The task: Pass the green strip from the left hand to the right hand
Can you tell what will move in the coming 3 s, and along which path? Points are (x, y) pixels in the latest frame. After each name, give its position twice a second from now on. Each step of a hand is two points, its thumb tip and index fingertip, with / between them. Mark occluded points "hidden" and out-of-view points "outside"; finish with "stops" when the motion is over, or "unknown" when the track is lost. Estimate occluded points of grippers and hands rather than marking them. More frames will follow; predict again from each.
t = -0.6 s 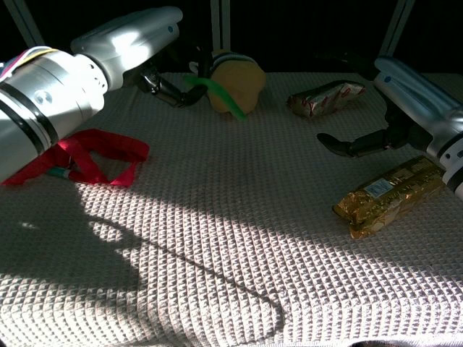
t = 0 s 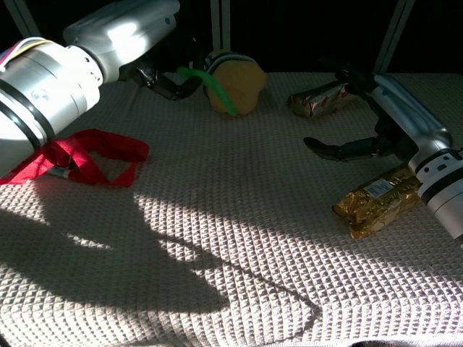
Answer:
green strip: (213, 85) (213, 82) (219, 82) (221, 83) (223, 85) (228, 87) (231, 87)
left robot hand: (200, 80)/(199, 68) (201, 77)/(200, 65) (208, 78)/(207, 66) (210, 80)/(209, 68) (211, 82)/(209, 70) (209, 84)/(207, 72) (209, 85)/(207, 74)
right robot hand: (305, 140)/(318, 62) (245, 119)/(247, 82) (230, 107)/(232, 85) (229, 103)/(231, 87) (232, 102)/(232, 87) (241, 98)/(241, 87) (249, 95)/(252, 87)

